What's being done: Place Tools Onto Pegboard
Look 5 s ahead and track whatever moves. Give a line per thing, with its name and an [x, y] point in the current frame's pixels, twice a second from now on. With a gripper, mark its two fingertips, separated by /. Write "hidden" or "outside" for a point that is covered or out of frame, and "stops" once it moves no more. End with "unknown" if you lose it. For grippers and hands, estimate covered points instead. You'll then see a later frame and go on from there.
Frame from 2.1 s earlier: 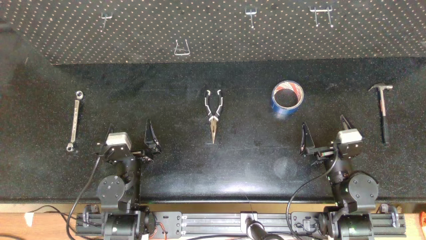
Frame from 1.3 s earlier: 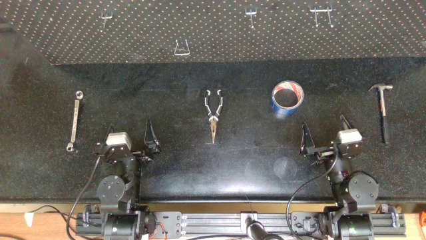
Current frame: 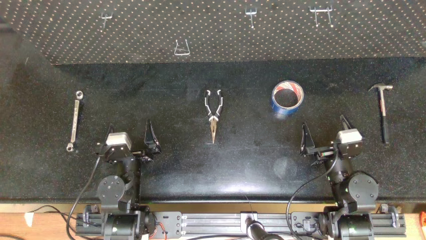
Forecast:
silver ring wrench: [75, 121] [75, 121] [75, 121] [75, 121] [75, 121] [75, 121] [75, 121] [76, 121] [77, 121] [77, 120] [84, 85]
left gripper: [111, 123]/[148, 119] [111, 123]/[148, 119] [111, 123]/[148, 119] [106, 127]/[143, 122] [85, 137]/[121, 129] [66, 136]/[98, 127] [63, 125]/[92, 120] [67, 120]/[89, 118] [72, 119]/[83, 119] [74, 119]/[80, 119] [81, 84]/[87, 83]

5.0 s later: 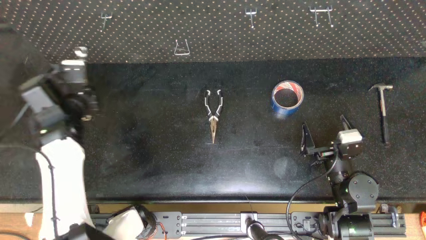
silver ring wrench: [84, 85] [102, 63] [106, 58] [110, 53] [115, 46] [120, 40] stops
left gripper: [81, 84]/[87, 83] [99, 65]/[106, 65] [102, 60]/[110, 60] [105, 55]/[113, 55] [104, 55]/[120, 55] [122, 89]/[154, 90] [167, 105]/[200, 106] [190, 104]/[222, 104] [199, 102]/[228, 102] [202, 101]/[230, 101] [204, 101]/[226, 101]

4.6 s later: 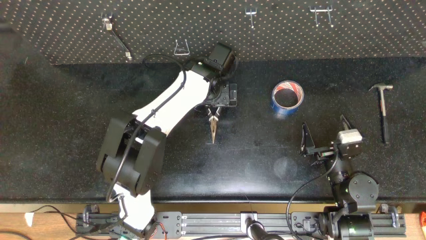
black and white needle-nose pliers: [214, 114] [214, 114] [214, 114] [205, 111] [189, 83] [181, 54] [179, 39] [180, 44] stops
left gripper: [202, 101]/[230, 101] [205, 102]/[225, 102] [206, 102]/[222, 102] [197, 96]/[212, 96] [180, 68]/[195, 68] [171, 41]/[186, 40] [169, 28]/[184, 27] [167, 41]/[185, 40] [139, 71]/[170, 68] [120, 106]/[157, 102] [117, 120]/[154, 117]

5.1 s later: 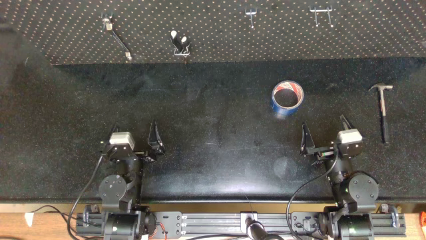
blue tape roll: [287, 99] [287, 99] [287, 99] [287, 99] [287, 99] [287, 99] [287, 99] hidden [264, 30] [255, 25] [251, 24]
right gripper: [304, 122]/[341, 115] [304, 122]/[341, 115] [304, 122]/[341, 115] [300, 109]/[337, 104] [273, 105]/[305, 101] [265, 104]/[286, 101] [269, 96]/[276, 95] [265, 68]/[269, 67] [242, 36]/[247, 35] [235, 30]/[240, 29] [229, 35]/[246, 32]

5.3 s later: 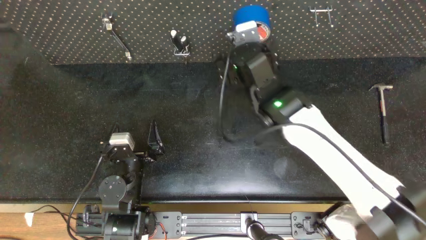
claw hammer with black grip: [383, 112] [383, 112] [383, 112] [383, 112] [383, 112] [383, 112] [383, 112] [388, 82] [366, 57] [324, 49] [324, 46]
right gripper: [225, 43]/[259, 38] [276, 70]/[308, 66] [326, 97]/[357, 95] [367, 119]/[396, 117] [367, 118]/[396, 117] [372, 119]/[393, 118] [380, 118]/[387, 117] [383, 91]/[390, 91] [361, 68]/[368, 68] [321, 61]/[328, 60] [320, 57]/[328, 56]

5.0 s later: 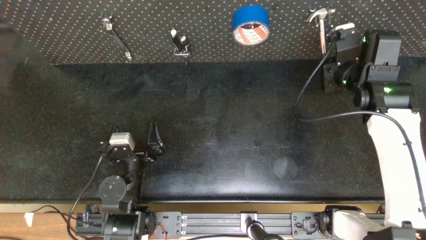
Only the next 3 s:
claw hammer with black grip: [324, 46] [322, 41] [319, 31] stops
right gripper: [320, 57]/[328, 56] [317, 56]/[329, 55] [306, 75]/[338, 72] [300, 115]/[336, 108] [299, 122]/[336, 113] [297, 125]/[334, 114] [297, 125]/[334, 114]

